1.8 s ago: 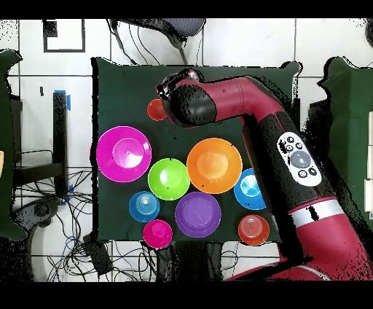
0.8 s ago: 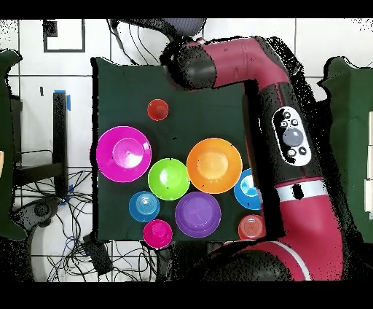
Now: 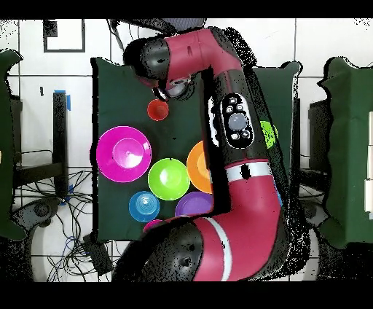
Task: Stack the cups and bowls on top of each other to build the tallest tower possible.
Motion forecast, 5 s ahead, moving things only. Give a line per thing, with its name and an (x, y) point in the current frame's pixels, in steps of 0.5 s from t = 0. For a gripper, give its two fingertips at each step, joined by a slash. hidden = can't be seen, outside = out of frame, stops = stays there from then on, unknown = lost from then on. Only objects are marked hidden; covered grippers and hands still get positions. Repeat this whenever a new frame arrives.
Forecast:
lime green bowl: (169, 179) (169, 179) (169, 179) (169, 179) (169, 179) (169, 179) (169, 179) (166, 180) (164, 183) (163, 191) (162, 193)
blue ribbed cup: (145, 206) (145, 206) (145, 206) (145, 206) (145, 206) (145, 206) (145, 206) (144, 207) (142, 209) (137, 213) (136, 214)
gripper: (175, 98)/(185, 90) (187, 109)/(198, 102) (203, 116)/(214, 109) (187, 140)/(199, 134) (166, 164)/(178, 160) (167, 178)/(179, 173) (174, 179)/(185, 175) (172, 178)/(182, 174) (163, 192)/(173, 188) (159, 202)/(168, 198) (155, 206)/(165, 200)

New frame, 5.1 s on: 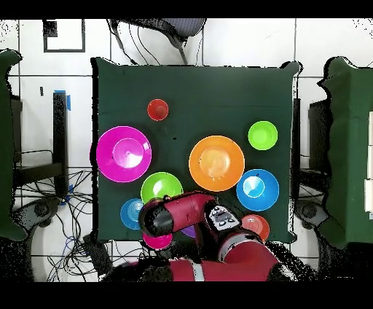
gripper: (155, 206)/(164, 200) (157, 196)/(167, 191) (156, 189)/(166, 183) (156, 183)/(165, 176) (165, 176)/(174, 170) (176, 167)/(186, 162) (178, 163)/(188, 157) (176, 168)/(186, 163) (173, 177)/(182, 172) (164, 174)/(174, 169) (161, 171)/(171, 166)

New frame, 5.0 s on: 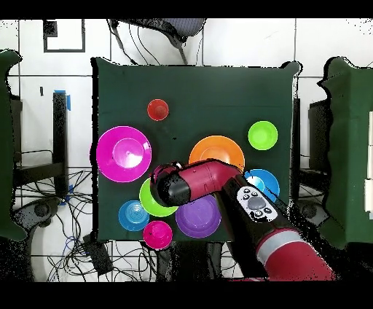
lime green bowl: (160, 195) (160, 195) (160, 195) (160, 196) (158, 198) (155, 199) (157, 197) (166, 185) (170, 172) (166, 172) (159, 176)
gripper: (161, 171)/(171, 165) (160, 176)/(170, 171) (158, 181)/(168, 175) (159, 182)/(168, 176) (163, 183)/(168, 179) (167, 184)/(167, 184) (168, 183)/(169, 182) (174, 172)/(174, 172) (183, 156)/(183, 156) (181, 158)/(181, 158) (175, 164)/(175, 164)

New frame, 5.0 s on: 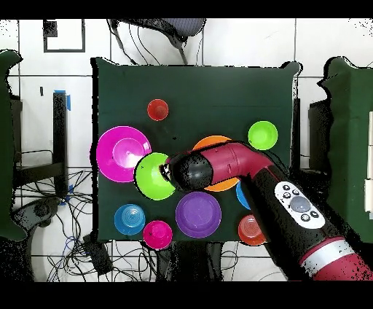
lime green bowl: (159, 176) (151, 165) (148, 151) (152, 139) (152, 123) (143, 108) (134, 99) (140, 97) (147, 91) (152, 88) (153, 86)
gripper: (175, 164)/(175, 164) (170, 157)/(170, 157) (167, 142)/(167, 142) (173, 130)/(173, 130) (175, 116)/(175, 116) (165, 99)/(165, 99) (156, 90)/(156, 90) (160, 88)/(160, 88) (167, 80)/(167, 80) (171, 75)/(171, 75) (173, 74)/(173, 74)

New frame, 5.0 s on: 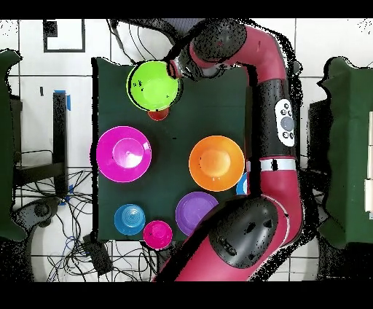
lime green bowl: (153, 86) (154, 87) (155, 92) (158, 96) (160, 97) stops
gripper: (173, 74)/(173, 74) (174, 75)/(174, 75) (174, 79)/(174, 79) (175, 82)/(175, 82) (176, 83)/(176, 83) (179, 83)/(179, 83) stops

